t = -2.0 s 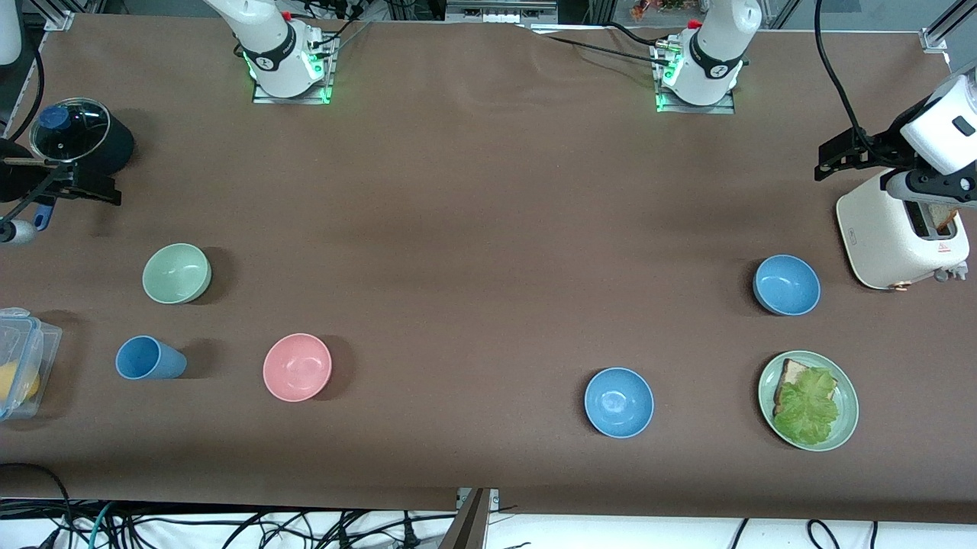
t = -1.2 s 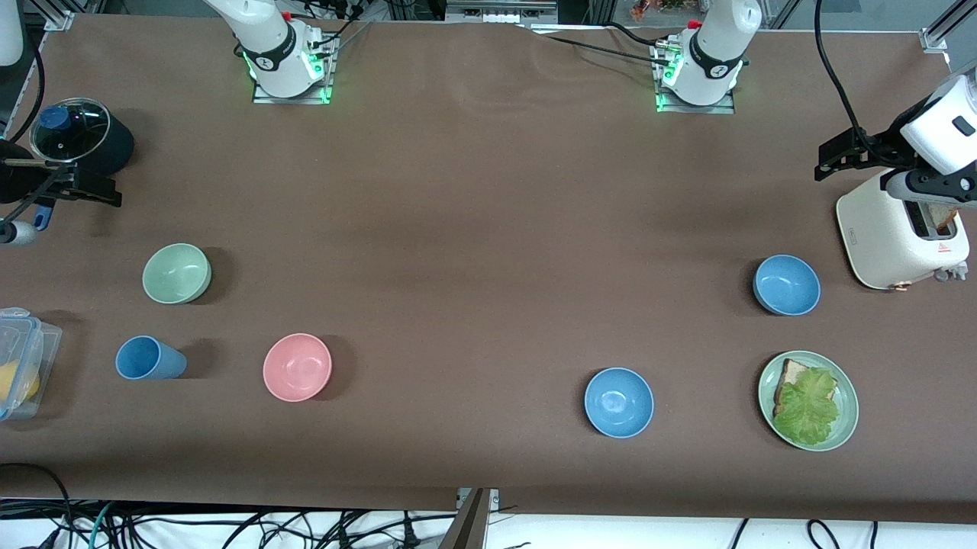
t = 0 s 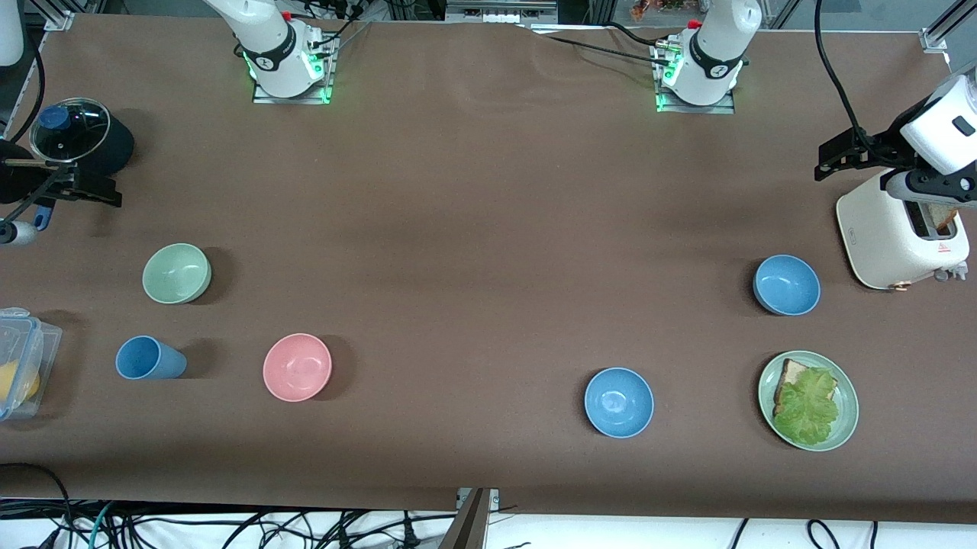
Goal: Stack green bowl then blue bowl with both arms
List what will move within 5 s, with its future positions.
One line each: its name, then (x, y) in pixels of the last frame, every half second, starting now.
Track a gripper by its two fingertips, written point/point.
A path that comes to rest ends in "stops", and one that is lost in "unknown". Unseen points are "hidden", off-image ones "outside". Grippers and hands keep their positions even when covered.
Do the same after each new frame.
robot's right gripper: (55, 201)/(117, 201) (55, 201)/(117, 201) (55, 201)/(117, 201) (52, 201)/(113, 202) (50, 213)/(111, 214) (48, 219)/(107, 222) (70, 248)/(124, 252) (96, 271)/(141, 275) (122, 270)/(162, 274) (135, 269)/(170, 271) (147, 271)/(175, 272)

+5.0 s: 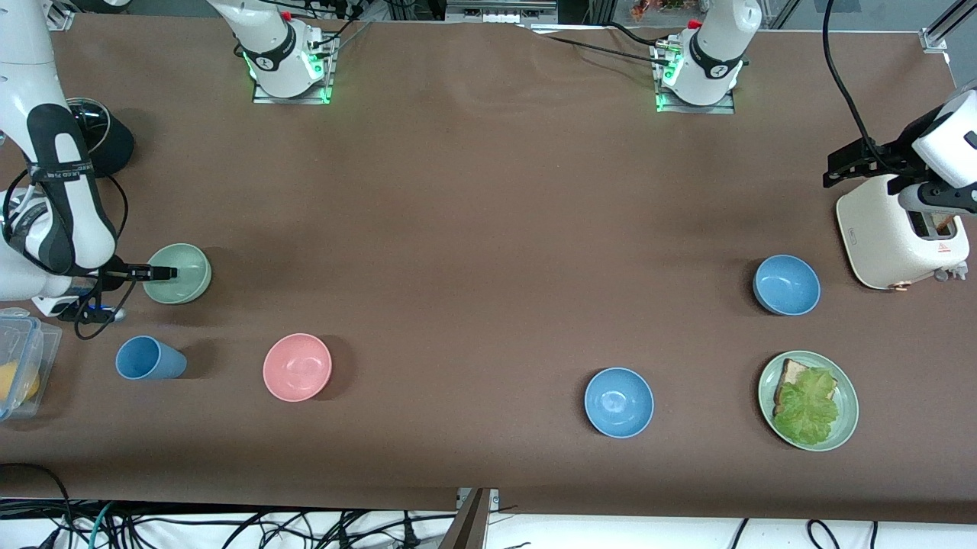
green bowl: (176, 273) (193, 273) (284, 269) (375, 265) (437, 260) (479, 256) (501, 256) (510, 253) stops
robot's right gripper: (149, 271)/(175, 272) (170, 272)/(172, 272) (211, 269)/(213, 269) (348, 255)/(350, 255) (407, 249)/(409, 250) (458, 247)/(460, 247) (478, 247)/(480, 248) (485, 246)/(487, 246) (484, 242)/(495, 245) (453, 252)/(493, 262) (311, 300)/(355, 305)

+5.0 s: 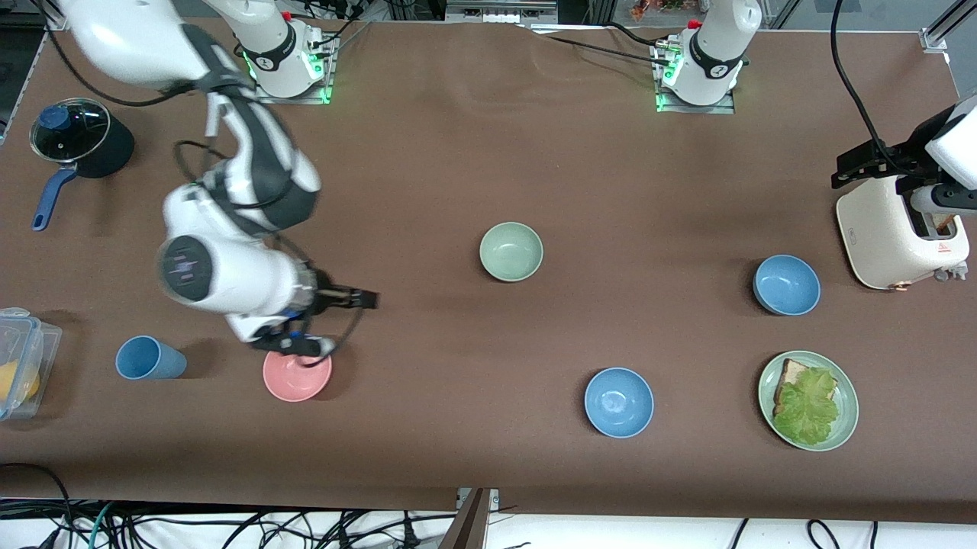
blue bowl: (786, 285) (786, 285) (786, 285) (786, 285) (786, 285) (786, 285) (783, 281) (760, 271) (717, 258) (608, 242) (547, 234)
robot's left gripper: (835, 182)/(895, 187) (817, 220)/(871, 222) (810, 249)/(857, 247) (813, 274)/(857, 271) (800, 278)/(842, 274) (793, 275)/(824, 272) (798, 274)/(808, 273) (809, 273)/(812, 273) (747, 263)/(749, 264) (625, 241)/(627, 241) (569, 238)/(571, 238)
robot's right gripper: (322, 298)/(366, 303) (160, 299)/(208, 300) (80, 273)/(137, 277) (68, 251)/(126, 254) (34, 232)/(99, 236) (62, 224)/(124, 228) (73, 220)/(134, 224) (100, 219)/(156, 224) (100, 217)/(155, 224) (94, 217)/(149, 224) (88, 217)/(143, 224)

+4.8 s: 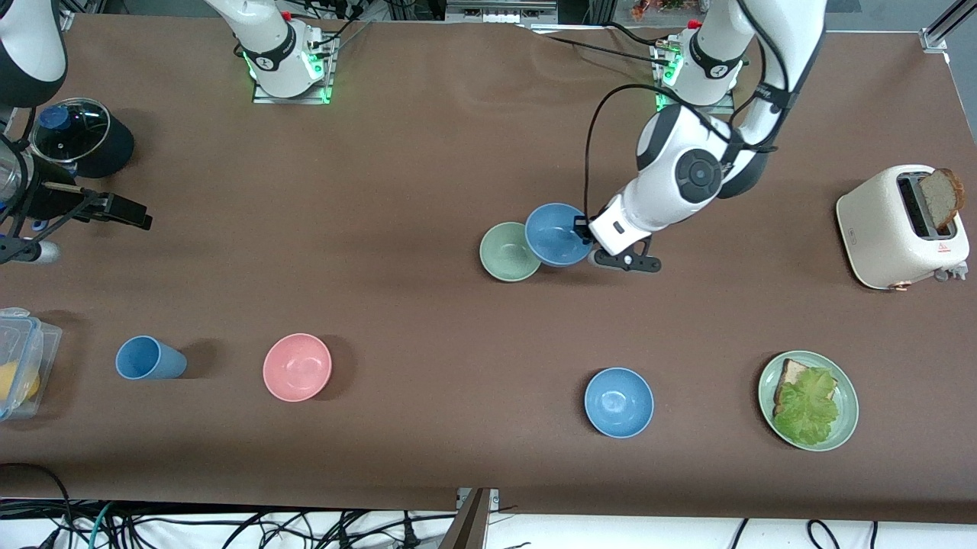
blue bowl: (559, 235) (528, 232) (519, 236) (512, 243) stops
robot's left gripper: (584, 239)/(586, 239) (553, 236)/(556, 237) (542, 240)/(545, 241) (538, 244)/(541, 244) (527, 248)/(544, 251) (570, 256)/(606, 258) (697, 239)/(741, 235) (778, 200)/(834, 195) (782, 202)/(839, 198) (783, 204)/(841, 199) (787, 214)/(845, 209)

